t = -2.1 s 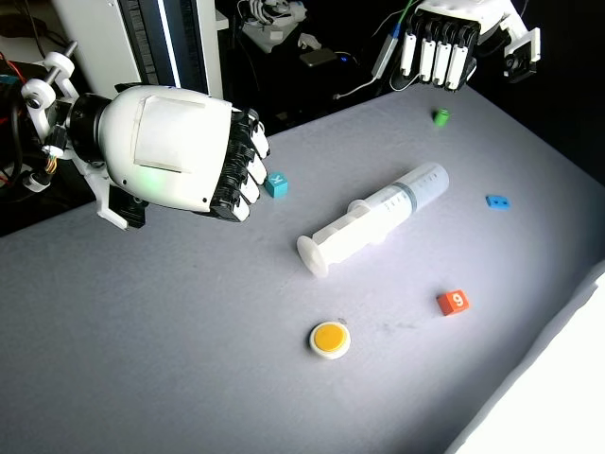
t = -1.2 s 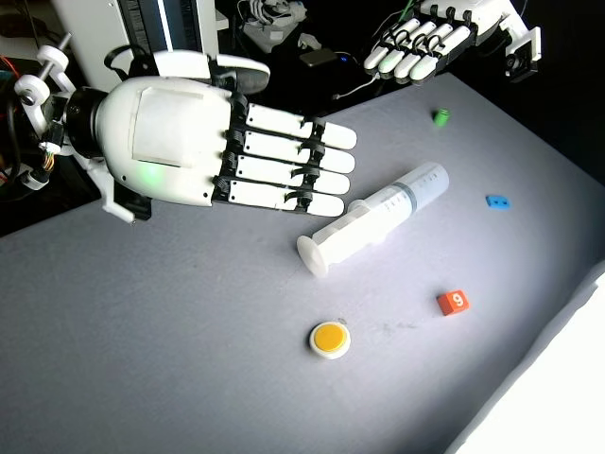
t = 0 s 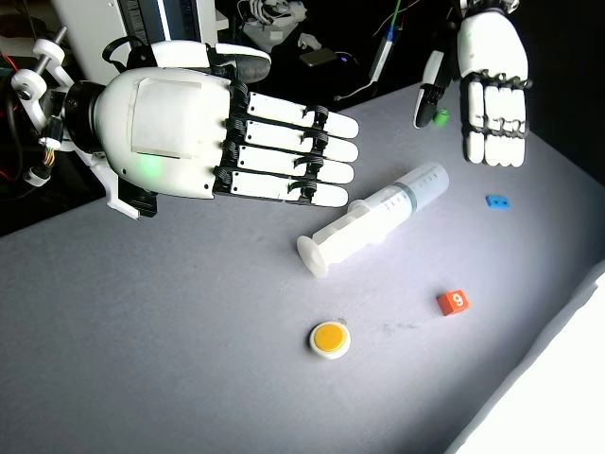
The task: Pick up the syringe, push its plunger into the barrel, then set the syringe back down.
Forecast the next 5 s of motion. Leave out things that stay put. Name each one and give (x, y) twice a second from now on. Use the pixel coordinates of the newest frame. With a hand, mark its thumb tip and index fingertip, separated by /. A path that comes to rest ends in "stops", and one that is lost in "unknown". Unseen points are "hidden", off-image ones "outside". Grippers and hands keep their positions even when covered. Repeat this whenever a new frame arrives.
large translucent plastic syringe: (374, 218) (374, 218) (374, 218) (374, 218) (374, 218) (372, 216) (365, 211) (358, 206) (364, 197) (378, 185) (392, 172)
left robot hand: (270, 62)/(358, 128) (271, 63)/(359, 128) (271, 62)/(360, 128) (272, 62)/(360, 130) (274, 62)/(359, 132) (276, 60)/(361, 132) (280, 58)/(366, 132) (284, 55)/(372, 132) (299, 56)/(374, 154) (320, 60)/(374, 193) (342, 63)/(373, 231)
right robot hand: (418, 127)/(475, 162) (383, 134)/(442, 191) (362, 152)/(427, 215) (356, 162)/(418, 223) (355, 168)/(410, 230) (362, 171)/(406, 232) (363, 167)/(394, 225) (364, 163)/(383, 217) (369, 155)/(387, 209) (376, 144)/(401, 200) (383, 134)/(416, 192)

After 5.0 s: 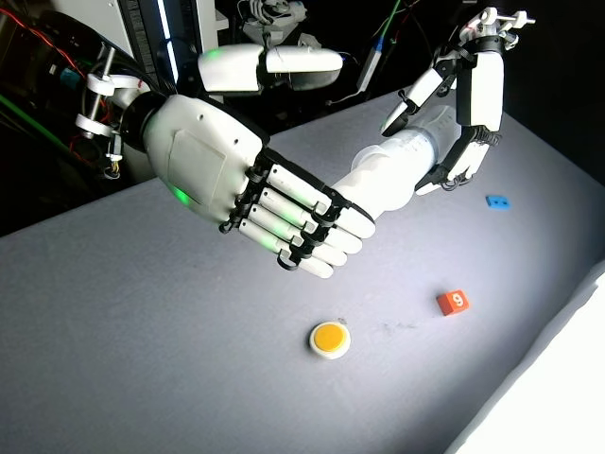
large translucent plastic syringe: (392, 172) (393, 170) (402, 164) (409, 159) (416, 154) (413, 153) (407, 154) (398, 167) (392, 191) (393, 204) (393, 202)
left robot hand: (342, 63)/(373, 231) (354, 83)/(374, 229) (367, 52)/(384, 201) (387, 33)/(404, 170) (406, 13)/(424, 139) (401, 5)/(438, 130) (386, 9)/(441, 142) (368, 63)/(397, 233) (353, 131)/(378, 275) (360, 117)/(389, 261) (361, 104)/(392, 245)
right robot hand: (383, 134)/(416, 192) (385, 134)/(418, 191) (388, 133)/(420, 188) (393, 131)/(422, 185) (398, 130)/(423, 182) (397, 128)/(421, 184) (391, 131)/(414, 188) (377, 147)/(401, 197) (373, 170)/(401, 219) (366, 187)/(421, 243) (357, 176)/(424, 241)

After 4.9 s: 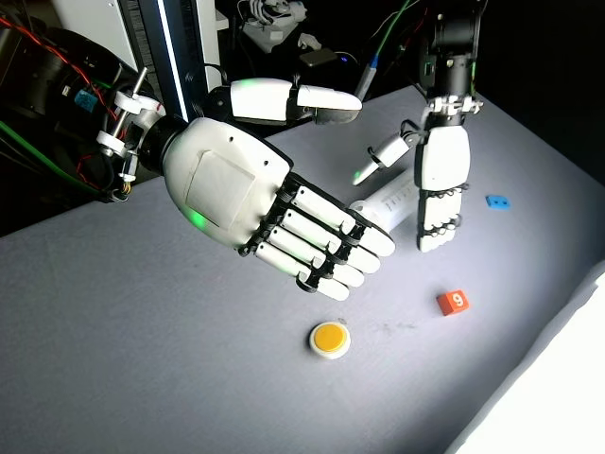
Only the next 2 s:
left robot hand: (361, 106)/(393, 250) (359, 97)/(386, 227) (356, 92)/(330, 183) (344, 126)/(318, 173) (338, 141)/(319, 169)
right robot hand: (354, 184)/(422, 247) (369, 147)/(433, 216) (352, 71)/(396, 107) (378, 66)/(397, 82) (393, 73)/(401, 76)

